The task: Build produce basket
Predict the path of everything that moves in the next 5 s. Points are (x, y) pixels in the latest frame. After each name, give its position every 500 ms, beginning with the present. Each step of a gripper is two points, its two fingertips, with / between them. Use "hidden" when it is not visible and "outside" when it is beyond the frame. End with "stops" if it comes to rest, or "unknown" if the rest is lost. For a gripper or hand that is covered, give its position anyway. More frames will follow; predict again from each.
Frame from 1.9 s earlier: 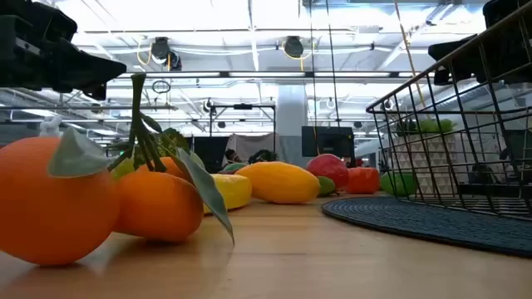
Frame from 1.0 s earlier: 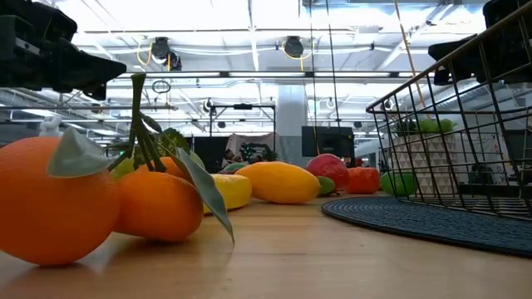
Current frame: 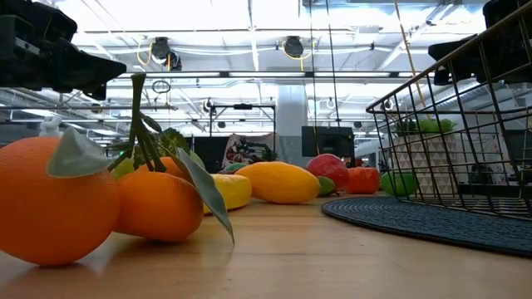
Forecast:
robot's left gripper: (125, 68)/(124, 67) (125, 68)/(124, 67) (125, 68)/(124, 67) (125, 68)/(124, 67) (125, 68)/(124, 67) (125, 68)/(124, 67) (125, 68)/(124, 67) (126, 69)/(126, 68) (127, 67)/(126, 67) (119, 7)/(119, 6) outside

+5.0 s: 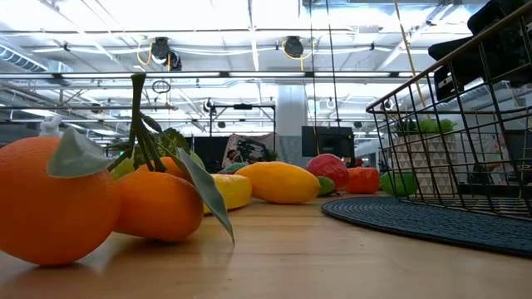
robot's left gripper: outside outside (215, 3)/(215, 3) (209, 12)/(209, 11) (209, 1)/(209, 0) (210, 0)/outside (225, 14)/(225, 8) (227, 28)/(226, 23) (204, 62)/(202, 59) (164, 78)/(155, 69) (147, 70)/(135, 66)
robot's right gripper: (432, 63)/(432, 63) (424, 66)/(424, 66) (416, 41)/(416, 41) outside outside outside outside outside outside outside outside

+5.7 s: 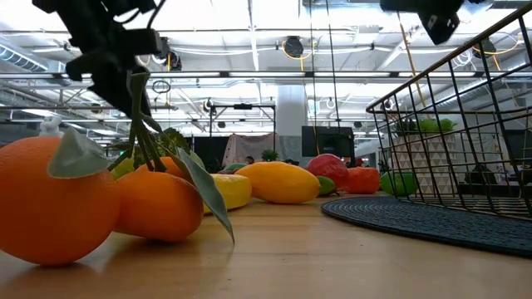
robot's left gripper: (151, 120)/(141, 122) (155, 129)/(129, 140) (146, 142)/(116, 155) (151, 163)/(120, 177) (148, 169)/(126, 180) (163, 136)/(146, 145) (189, 66)/(181, 67) outside outside outside outside
robot's right gripper: (383, 2)/(383, 2) outside outside outside/(359, 1) outside/(358, 3) outside/(353, 9) outside/(341, 3) outside outside outside outside

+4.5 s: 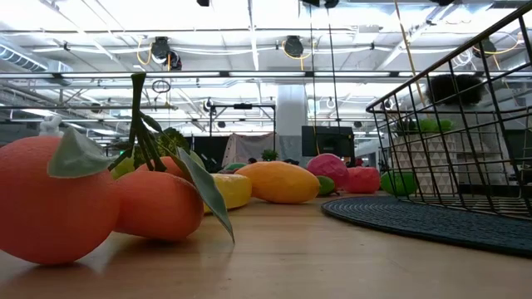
dark green avocado: hidden hidden hidden hidden hidden (296, 0) (341, 16) (390, 55) (421, 103) (452, 151) (466, 171)
robot's right gripper: outside outside outside outside outside outside outside/(348, 21) (436, 39)/(431, 71) (454, 97)/(454, 116) (457, 119)/(457, 136) (450, 105)/(449, 127)

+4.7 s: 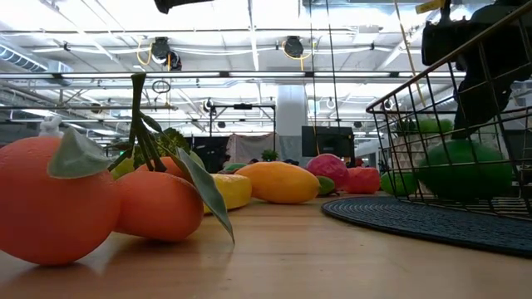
red pomegranate: (327, 173) (327, 173) (327, 173) (327, 173) (327, 173) (327, 173) (327, 172) (325, 157) (327, 115) (359, 59) (431, 41)
robot's left gripper: outside (208, 12)/outside (204, 16)/(201, 4) (204, 16)/(201, 4) (203, 17)/(201, 6) (204, 15)/(202, 3) stops
robot's right gripper: (457, 118)/(456, 136) (436, 74)/(439, 105) (383, 8)/(391, 45) (335, 74)/(350, 88) (313, 123)/(332, 131) (315, 133)/(335, 139) (312, 160)/(332, 163) (311, 154)/(329, 158) (315, 94)/(331, 108) (347, 35)/(359, 61) (411, 16)/(420, 51)

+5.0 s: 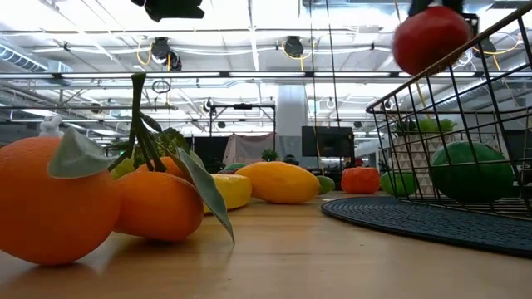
dark green avocado: (471, 172) (471, 172) (471, 172) (471, 172) (455, 172) (448, 173) (454, 173) stops
red pomegranate: (431, 41) (476, 70) (514, 100) (521, 118) (528, 146) (530, 165) stops
robot's left gripper: (205, 14)/(202, 1) (205, 14)/(203, 2) (205, 13)/(203, 1) (205, 13)/(203, 0) (205, 13)/(203, 0) (205, 13)/(203, 1) (204, 17)/(204, 8) (205, 41)/(208, 37) (171, 94)/(171, 94) (157, 135)/(147, 143) (164, 164)/(149, 177)
robot's right gripper: (411, 16)/(420, 51) (457, 28)/(470, 60) (491, 81)/(510, 101) (500, 103)/(518, 117) (495, 97)/(511, 116) (443, 43)/(462, 87) (368, 17)/(380, 48) (350, 53)/(362, 57) (317, 36)/(327, 51) (316, 33)/(323, 51) (321, 26)/(323, 47)

